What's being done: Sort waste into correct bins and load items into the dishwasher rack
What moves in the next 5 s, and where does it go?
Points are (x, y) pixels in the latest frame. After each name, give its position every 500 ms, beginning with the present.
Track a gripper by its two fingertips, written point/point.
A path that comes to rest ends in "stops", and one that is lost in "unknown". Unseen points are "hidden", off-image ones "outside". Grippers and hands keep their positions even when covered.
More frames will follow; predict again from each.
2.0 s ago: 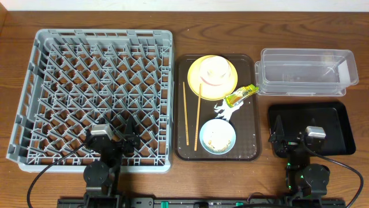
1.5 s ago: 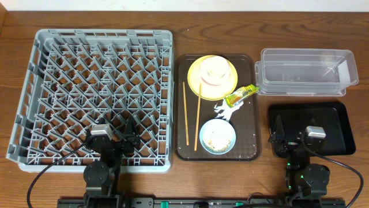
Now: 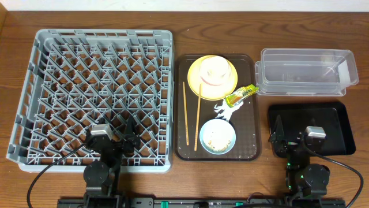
robot's left gripper: (106, 114)/(133, 115) (106, 114)/(133, 115) (106, 114)/(133, 115) (106, 114)/(133, 115) (105, 114)/(133, 115) (89, 115)/(119, 111) (72, 57)/(108, 47) (96, 32)/(128, 24) (95, 27)/(127, 19) (95, 20)/(127, 11) (94, 16)/(127, 7)
robot's right gripper: (280, 115)/(311, 119) (280, 115)/(311, 119) (280, 115)/(311, 119) (280, 115)/(311, 119) (280, 115)/(311, 119) (280, 115)/(311, 119) (280, 115)/(311, 119) (280, 115)/(311, 119) (283, 114)/(315, 119) (293, 105)/(330, 110) (283, 56)/(324, 45)

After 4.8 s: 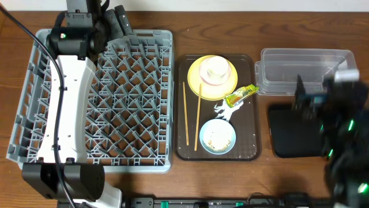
light blue bowl: (217, 136) (217, 136) (217, 136) (218, 136) (218, 137) (219, 136) (220, 134) (224, 131) (229, 128) (233, 130) (234, 131)
rice and food scraps: (218, 139) (218, 139) (218, 139) (218, 139) (218, 140) (219, 139) (220, 136) (224, 133) (230, 132) (234, 133) (235, 134)
robot's left gripper: (94, 16)/(126, 7) (98, 15)/(123, 8) (45, 5)/outside (17, 12)/outside (10, 8)/outside (9, 7)/outside stops
robot's right gripper: (299, 74)/(343, 71) (261, 41)/(293, 28) (210, 80)/(220, 75) (194, 126)/(201, 123) (202, 145)/(209, 143) (196, 144)/(202, 142) (201, 141)/(201, 141) (206, 134)/(206, 134) (214, 131)/(214, 131) (217, 137)/(219, 136) (215, 136)/(218, 135)

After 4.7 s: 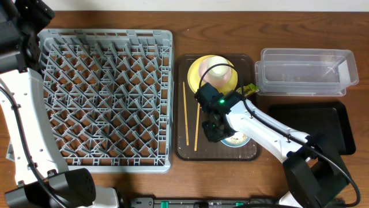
light blue bowl: (234, 131) (234, 131) (241, 132) (248, 133) (276, 135) (307, 132) (311, 120) (313, 118) (313, 119) (316, 114) (319, 109)
rice and food scraps: (235, 134) (235, 134) (241, 135) (248, 136) (276, 138) (307, 136) (313, 130) (312, 134) (308, 141) (309, 139) (310, 137)
robot's right gripper: (214, 136)/(219, 134) (215, 136)/(218, 135) (219, 137)/(219, 137) (224, 137)/(224, 137) (257, 131)/(257, 131) (296, 121)/(296, 121) (314, 111)/(314, 111) (310, 112)/(310, 112) (319, 112)/(319, 112) (320, 111)/(320, 111) (330, 100)/(330, 100)

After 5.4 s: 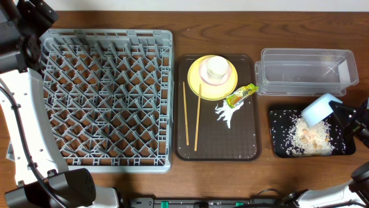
light blue bowl: (321, 110) (321, 110) (323, 107) (293, 108) (262, 112) (234, 127) (228, 134) stops
robot's left gripper: (9, 12)/outside (10, 12)/outside (11, 14)/outside (11, 15)/outside (18, 12)/outside (19, 13)/outside (40, 12)/outside (142, 8)/(164, 7) (169, 28)/(193, 33) (114, 17)/(141, 17) (107, 17)/(134, 16)
robot's right gripper: (332, 101)/(332, 101) (331, 102)/(331, 102) (333, 100)/(333, 100) (327, 101)/(327, 101) (255, 106)/(255, 106) (223, 130)/(223, 130) (214, 131)/(222, 129) (262, 52)/(289, 51) (265, 60)/(279, 60) (234, 98)/(249, 97) (237, 101)/(245, 101)

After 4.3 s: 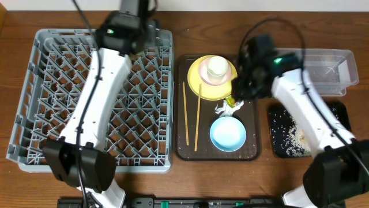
yellow-green snack wrapper: (242, 95) (241, 93) (240, 90) (271, 60) (293, 52) (304, 63) (312, 73) stops
crumpled white napkin: (229, 108) (229, 108) (229, 108) (229, 107) (229, 107) (229, 107) (229, 107) (229, 107) (228, 107) (265, 93) (298, 77)
robot's left gripper: (130, 18)/(157, 20) (107, 17)/(134, 16) stops
robot's right gripper: (233, 93)/(248, 91) (236, 99)/(247, 99) (240, 99)/(240, 99) (259, 52)/(259, 52) (316, 69)/(319, 70) (286, 66)/(299, 72) (224, 90)/(239, 89) (222, 105)/(235, 103) (230, 111)/(230, 111) (280, 54)/(280, 54) (305, 70)/(308, 71)

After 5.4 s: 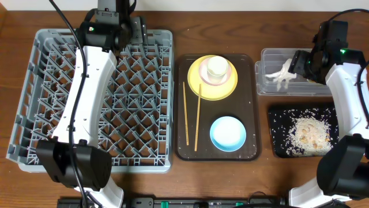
white cup: (217, 68) (217, 68) hidden hidden hidden hidden hidden (141, 18) (152, 41) (154, 57) (151, 63)
robot's left gripper: (120, 17)/(145, 17) (175, 22)/(196, 27) (222, 42)/(229, 46) (238, 67)/(244, 71) (235, 59)/(242, 63) (233, 65)/(238, 68) (236, 60)/(237, 60) outside (146, 26)/(146, 26) (148, 38)/(148, 38) (147, 47)/(147, 46)
robot's right gripper: (295, 64)/(315, 72) (313, 64)/(343, 77) (316, 67)/(346, 79) stops

